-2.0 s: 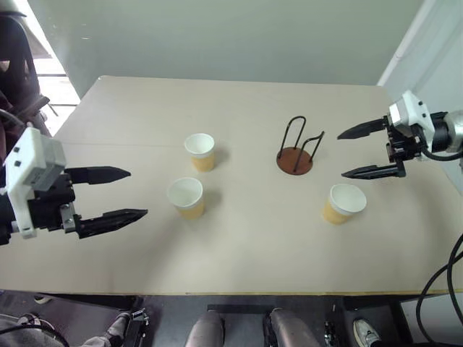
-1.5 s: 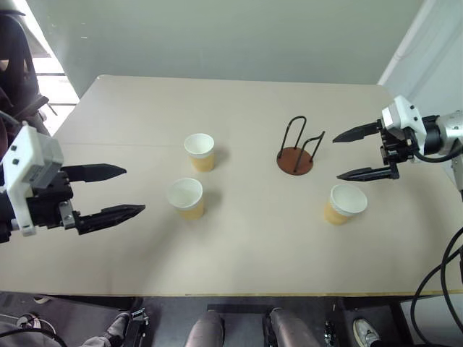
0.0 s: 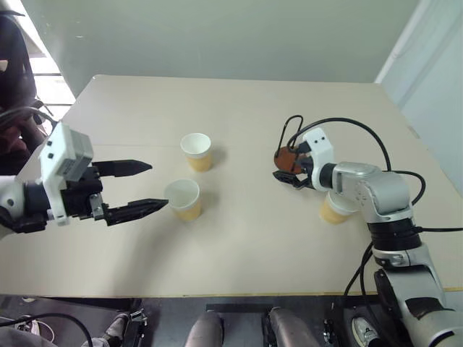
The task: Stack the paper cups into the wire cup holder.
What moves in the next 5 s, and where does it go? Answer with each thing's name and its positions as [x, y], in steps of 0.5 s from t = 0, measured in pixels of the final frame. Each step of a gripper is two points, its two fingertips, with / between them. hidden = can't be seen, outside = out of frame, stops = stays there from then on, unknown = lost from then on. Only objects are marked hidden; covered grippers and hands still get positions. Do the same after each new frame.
wire cup holder with round wooden base: [295, 148] [293, 147] [292, 147] [282, 166] [269, 213] [269, 232] [269, 238] [269, 242] [269, 243] stops
left gripper: [153, 167]/[169, 201] [155, 168]/[171, 202] [153, 168]/[171, 202] [153, 169]/[170, 202] [155, 169]/[172, 203] [160, 169]/[175, 203] [161, 168]/[176, 201] [161, 167]/[176, 200] [163, 166]/[177, 199] [171, 163]/[184, 196] [178, 161]/[190, 194]
right gripper: [291, 150]/[273, 173] [292, 141]/[278, 163] [292, 148]/[286, 156] [287, 167]/[283, 172] [280, 214]/[279, 219] [280, 236]/[282, 242] [280, 244]/[281, 250] [282, 244]/[285, 261] [292, 229]/[296, 270] [317, 204]/[319, 243] [340, 181]/[341, 218]

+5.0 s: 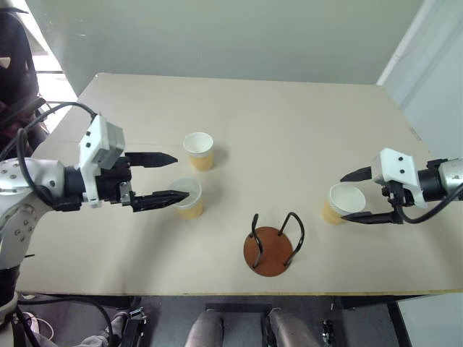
yellow and white paper cup: [343, 203] [342, 202] [342, 202] [344, 203] [324, 171] [292, 200] [282, 209] [282, 209] [282, 214] [273, 231] [274, 236]
left gripper: [178, 160]/[190, 194] [181, 165]/[192, 201] [179, 164]/[190, 202] [178, 164]/[190, 202] [181, 174]/[190, 211] [188, 180]/[194, 219] [191, 187]/[196, 227] [190, 186]/[196, 226] [190, 185]/[195, 225] [188, 182]/[195, 223] [177, 189]/[183, 227]
right gripper: [340, 180]/[341, 217] [338, 196]/[342, 230] [341, 207]/[339, 221] [348, 206]/[342, 216] [357, 169]/[337, 191] [320, 196]/[305, 218] [301, 209]/[291, 226] [299, 209]/[290, 226] [296, 215]/[289, 231] [284, 213]/[294, 240] [334, 120]/[335, 158]

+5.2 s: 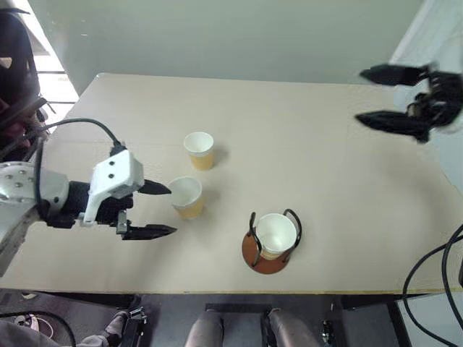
wire cup holder with round wooden base: [270, 244] [270, 242] [271, 241] [271, 241] [271, 241] [273, 241] [276, 241] [278, 242] stops
yellow and white paper cup: [276, 236] [276, 235] [277, 234] [277, 234] [277, 234] [279, 234] [281, 234] [284, 235] [286, 236] stops
yellow and white paper cup: [186, 197] [188, 195] [191, 193] [187, 193] [185, 194] [214, 174] [258, 150] [269, 169] [279, 188] [283, 200] [287, 212]
yellow and white paper cup: [199, 150] [202, 149] [204, 149] [204, 149] [204, 149] [206, 149] [208, 148] stops
left gripper: [172, 192]/[177, 229] [174, 194]/[177, 229] [180, 192]/[181, 227] [183, 193]/[181, 224] [184, 201]/[185, 215] [208, 179]/[214, 192] [243, 148]/[253, 171] [254, 167]/[260, 189] [265, 186]/[268, 207] [270, 198]/[271, 218] [279, 207]/[271, 223]
right gripper: [360, 74]/[354, 116] [347, 118]/[354, 166] [331, 148]/[335, 194] [331, 143]/[332, 190] [330, 142]/[330, 188] [338, 141]/[336, 188] [352, 141]/[347, 189] [358, 142]/[349, 190] [364, 144]/[351, 192] [369, 144]/[353, 192] [376, 145]/[358, 193]

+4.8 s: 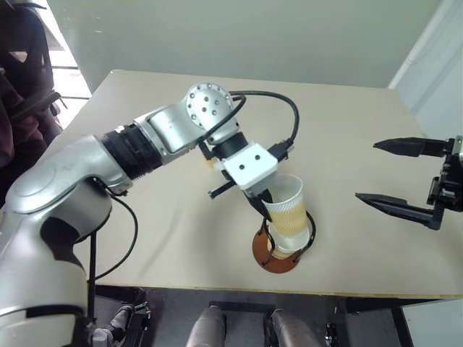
wire cup holder with round wooden base: [281, 243] [281, 243] [281, 243] [289, 246] [292, 246] stops
yellow and white paper cup: [287, 236] [287, 238] [287, 238] [294, 241] [298, 241] stops
yellow and white paper cup: [285, 205] [290, 224] [288, 233] [297, 236] [301, 236] stops
yellow and white paper cup: [212, 148] [212, 148] [212, 148] [219, 147] [222, 148] [221, 149] [221, 149] [247, 160] [279, 174] [311, 189] [305, 207]
left gripper: [272, 202]/[272, 222] [289, 213]/[271, 225] [304, 142]/[277, 179] [201, 127]/[202, 158] [213, 131]/[216, 159] [220, 140]/[222, 159] [225, 149]/[227, 157] [246, 162]/[248, 172] [274, 176]/[274, 188] [301, 189]/[300, 205] [297, 210]/[294, 223]
right gripper: [373, 145]/[355, 194] [381, 144]/[361, 193] [379, 143]/[360, 192] [365, 142]/[351, 190] [364, 145]/[350, 192] [366, 146]/[352, 193] [367, 147]/[352, 194] [370, 146]/[354, 194] [374, 146]/[357, 195] [378, 145]/[360, 195] [383, 143]/[362, 192]

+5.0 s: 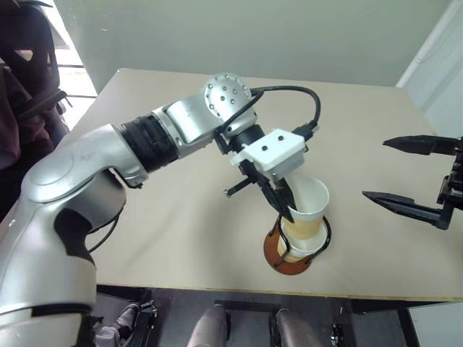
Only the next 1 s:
yellow and white paper cup: [305, 207] [307, 211] [304, 230]
left gripper: [297, 210]/[294, 223] [298, 214]/[294, 226] [314, 216]/[273, 240]

